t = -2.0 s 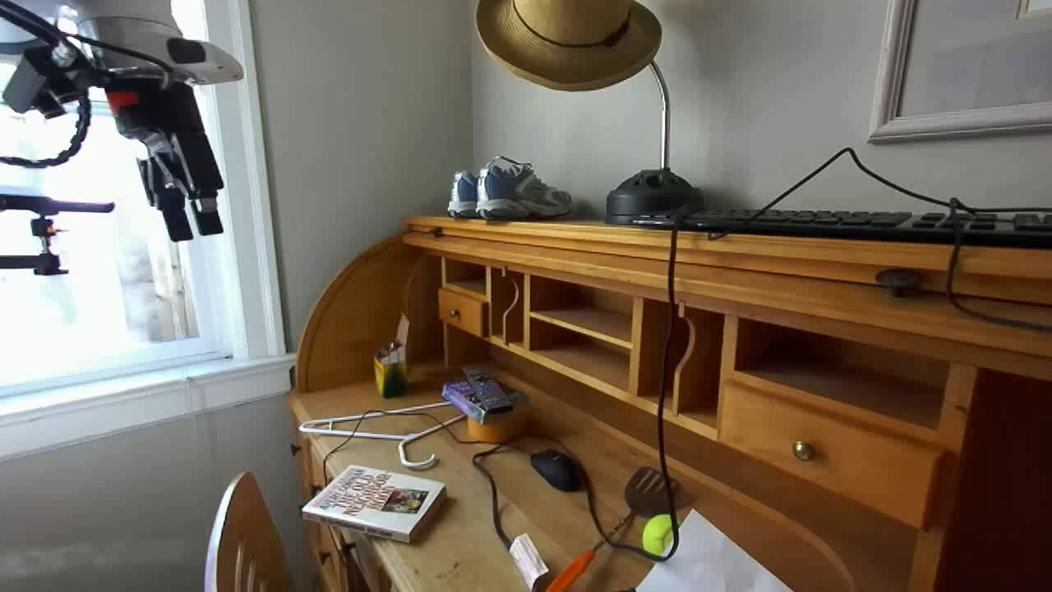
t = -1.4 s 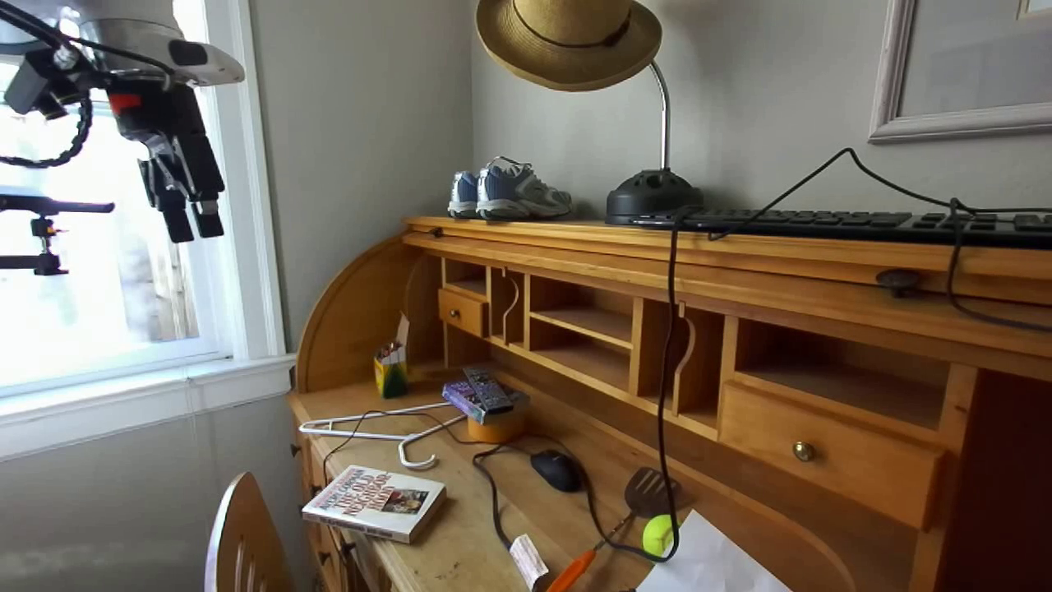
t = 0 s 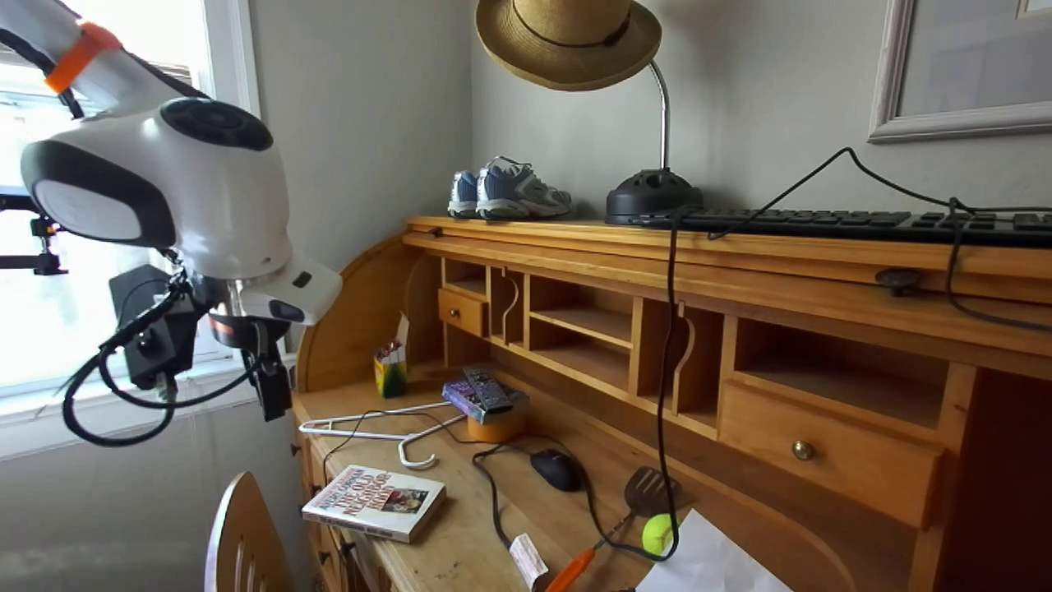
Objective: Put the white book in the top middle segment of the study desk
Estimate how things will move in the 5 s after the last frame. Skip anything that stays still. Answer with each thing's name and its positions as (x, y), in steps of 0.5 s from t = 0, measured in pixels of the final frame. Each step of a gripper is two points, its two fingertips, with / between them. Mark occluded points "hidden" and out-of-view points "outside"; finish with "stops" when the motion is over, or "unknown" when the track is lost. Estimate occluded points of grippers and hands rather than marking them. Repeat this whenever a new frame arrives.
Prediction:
white book: (375, 502) (375, 502) (375, 502) (375, 502) (375, 502) (375, 502) (375, 502) (375, 502) (379, 489) (382, 481) (383, 480)
gripper: (274, 417)/(253, 369) (291, 458)/(271, 405) (312, 468)/(291, 417) (330, 531)/(314, 474) (349, 556)/(335, 497) (362, 552)/(348, 495) (359, 547)/(345, 490) (357, 541)/(345, 491) (357, 519)/(353, 501) (370, 512)/(364, 489) (374, 512)/(366, 482)

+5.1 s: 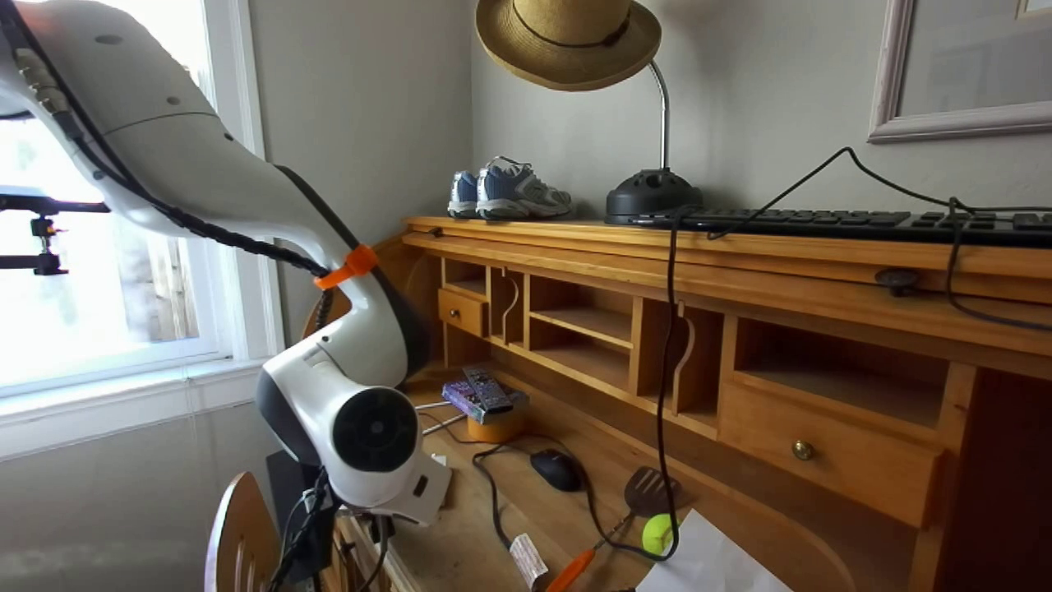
gripper: (372, 516)/(363, 483) (358, 532)/(345, 482) (350, 523)/(338, 480) (345, 528)/(334, 487) (348, 531)/(337, 488) (345, 528)/(337, 489) (344, 522)/(339, 492) (343, 507)/(340, 492) (353, 490)/(349, 475) (352, 446)/(346, 432) (346, 425)/(339, 411)

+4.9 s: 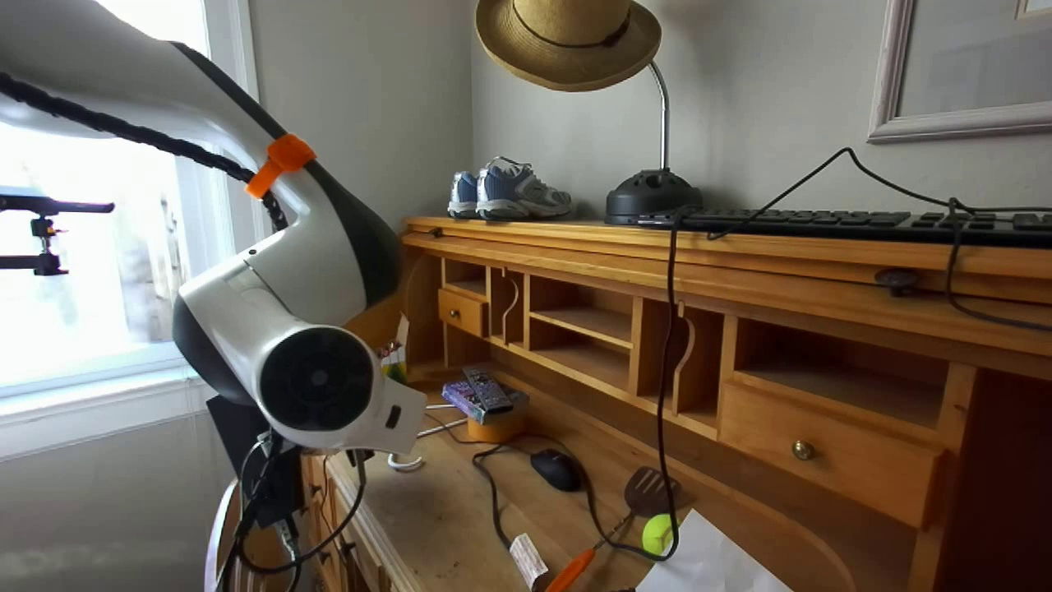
white book: hidden (349, 366) (393, 351) (448, 334) (465, 323) (502, 306) (536, 306) (561, 306) (561, 308) (557, 309) (571, 306)
gripper: (346, 427)/(339, 412) (350, 398)/(343, 383) (385, 365)/(379, 349) (431, 344)/(428, 326) (437, 340)/(434, 323) (476, 314)/(474, 298) (513, 314)/(513, 299) (536, 317)/(536, 302) (555, 329)/(556, 314) (536, 324)/(536, 310) (564, 322)/(563, 307)

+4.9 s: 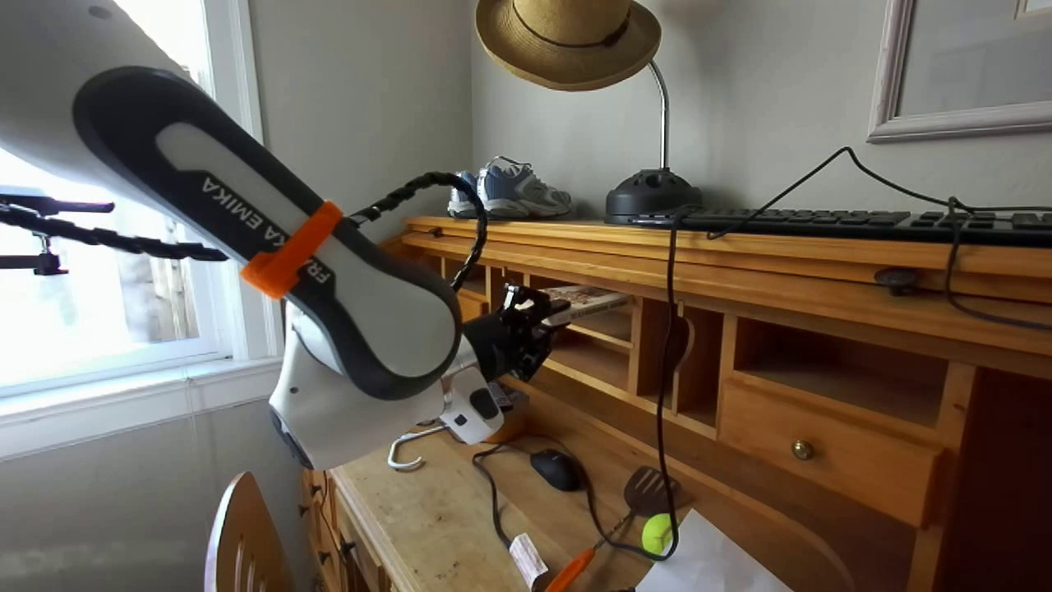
white book: (574, 304) (563, 310) (576, 324) (580, 326) (583, 326) (589, 322) stops
gripper: (564, 320)/(563, 305) (552, 329)/(552, 315) (566, 345)/(566, 331) (570, 348)/(569, 334) (574, 346)/(573, 332) (580, 341)/(578, 328) (586, 333)/(584, 319) (594, 330)/(592, 317) (600, 339)/(598, 314) (585, 353)/(583, 302) (568, 375)/(567, 320)

